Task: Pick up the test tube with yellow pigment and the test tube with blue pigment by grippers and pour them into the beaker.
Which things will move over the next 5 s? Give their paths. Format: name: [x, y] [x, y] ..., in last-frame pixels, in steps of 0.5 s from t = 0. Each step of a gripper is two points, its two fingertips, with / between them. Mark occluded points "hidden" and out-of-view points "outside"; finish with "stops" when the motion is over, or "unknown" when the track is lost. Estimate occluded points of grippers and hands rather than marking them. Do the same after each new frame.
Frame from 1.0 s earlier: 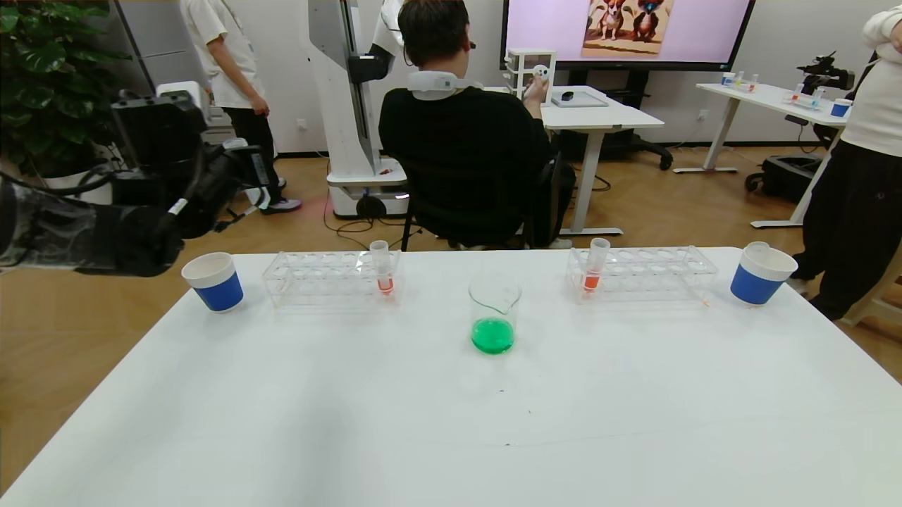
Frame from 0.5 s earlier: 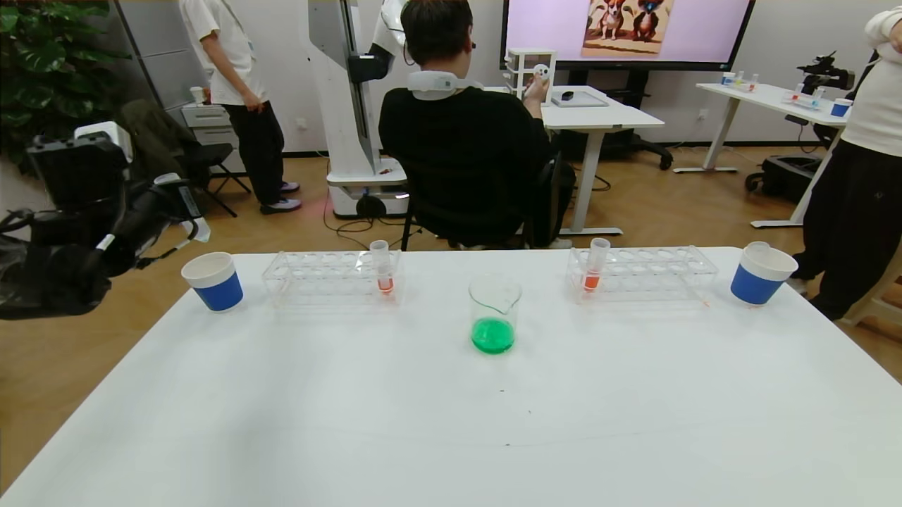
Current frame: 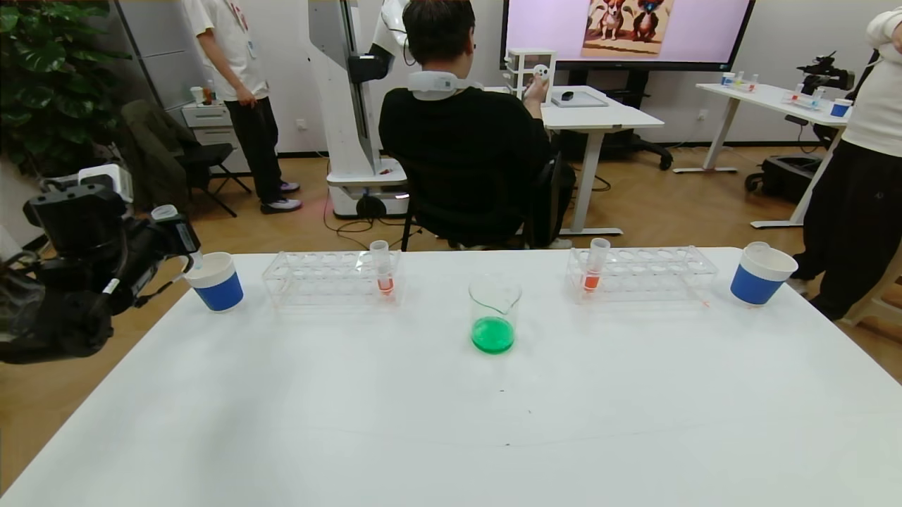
clear empty test tube: [180, 241] [196, 257] [211, 271] [221, 277] stops
left gripper: [161, 225]/[186, 220] [178, 243]/[203, 238] [192, 258]/[221, 252] [198, 253]/[239, 246] [199, 227]/[252, 217] [187, 184]/[267, 184] [175, 141]/[282, 152] outside outside outside outside

